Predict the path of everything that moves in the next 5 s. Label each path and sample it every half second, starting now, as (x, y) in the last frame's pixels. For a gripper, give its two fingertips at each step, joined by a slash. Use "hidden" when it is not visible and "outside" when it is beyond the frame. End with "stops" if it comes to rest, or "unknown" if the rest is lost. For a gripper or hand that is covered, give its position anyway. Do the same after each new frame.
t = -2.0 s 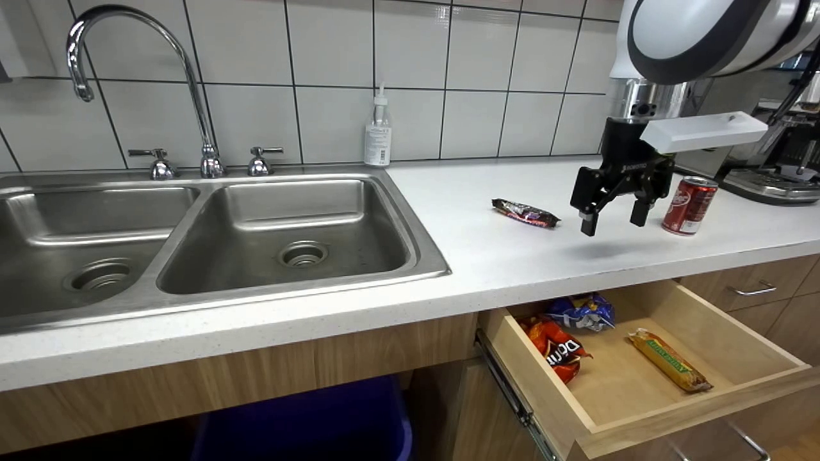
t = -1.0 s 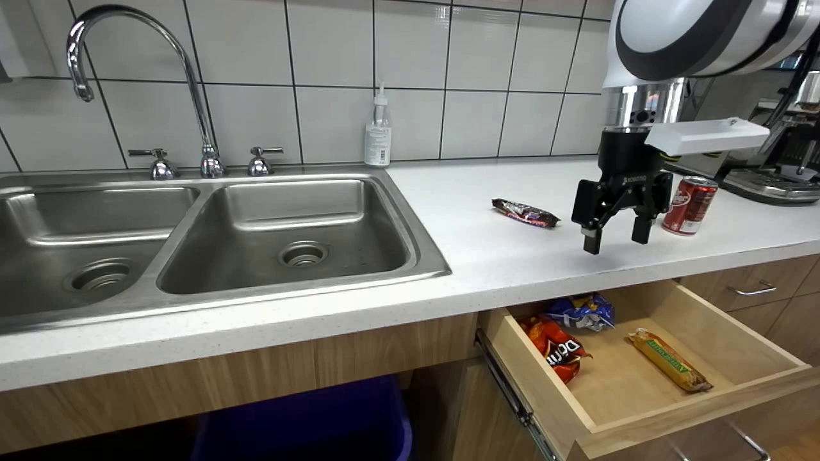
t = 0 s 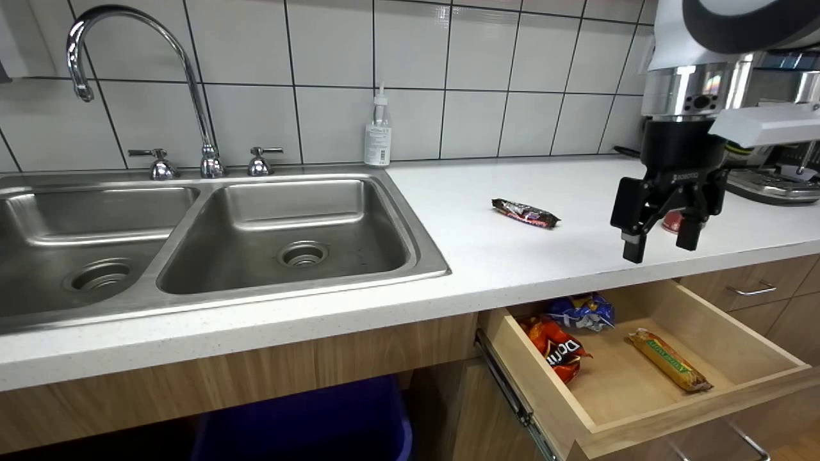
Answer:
gripper: (681, 248)/(635, 261) (730, 273)/(677, 288) (773, 311)/(715, 328) (796, 330)/(736, 349) (796, 331)/(736, 350) (799, 334)/(740, 354) outside/(766, 380) outside/(788, 421) outside/(796, 453) outside/(768, 454) (774, 413)/(720, 437)

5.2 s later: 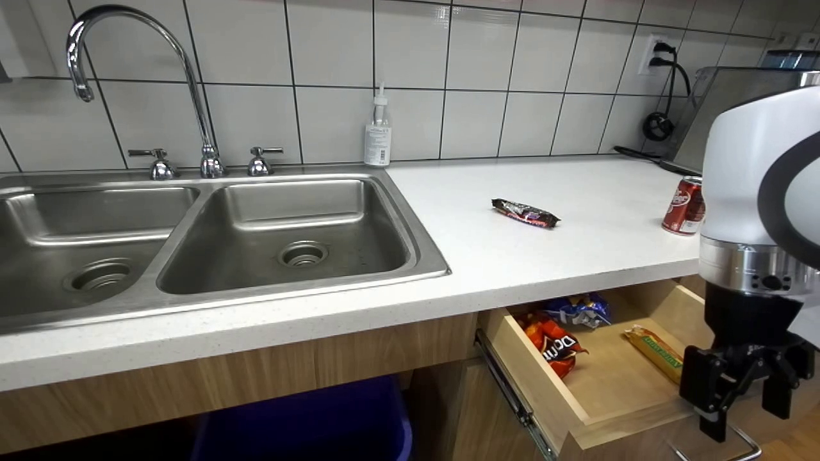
wooden drawer with metal handle: (647, 371) (640, 367) (631, 360) (624, 354) (616, 348) (609, 342) (602, 336) (595, 331) (588, 326) stops
red Doritos bag: (550, 344) (542, 335) (536, 325) (529, 316) (522, 307) (515, 298) hidden hidden hidden hidden hidden
blue snack bag: (575, 307) (568, 300) (561, 293) hidden hidden hidden hidden hidden hidden hidden hidden
yellow granola bar: (662, 356) (653, 348) (642, 338) (631, 329) (620, 320) (609, 310) hidden hidden hidden hidden hidden
gripper: (768, 413)/(713, 436) (750, 399)/(696, 420) (736, 377)/(684, 396) (733, 369)/(682, 389) (729, 364)/(678, 382) (698, 336)/(649, 352) (672, 316)/(626, 331) (660, 307)/(615, 320) (655, 302)/(610, 315) (655, 303)/(609, 314) (680, 319)/(630, 330)

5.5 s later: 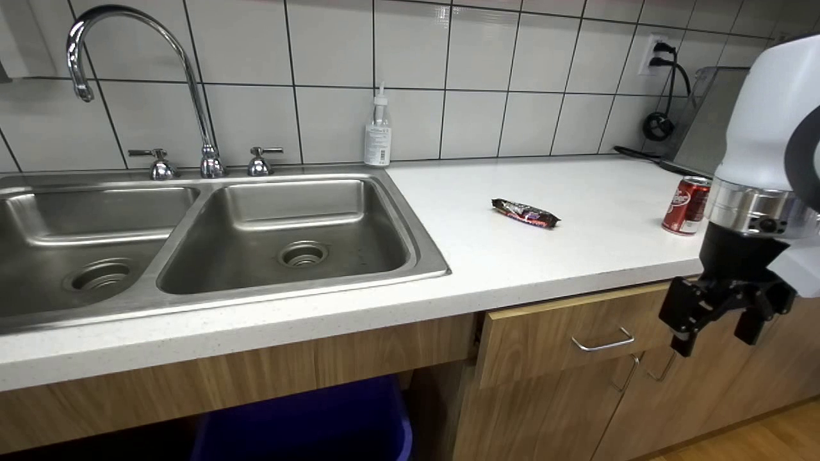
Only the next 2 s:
gripper: (738, 339)/(681, 352) (764, 303)/(703, 318) (776, 266)/(711, 279) stops

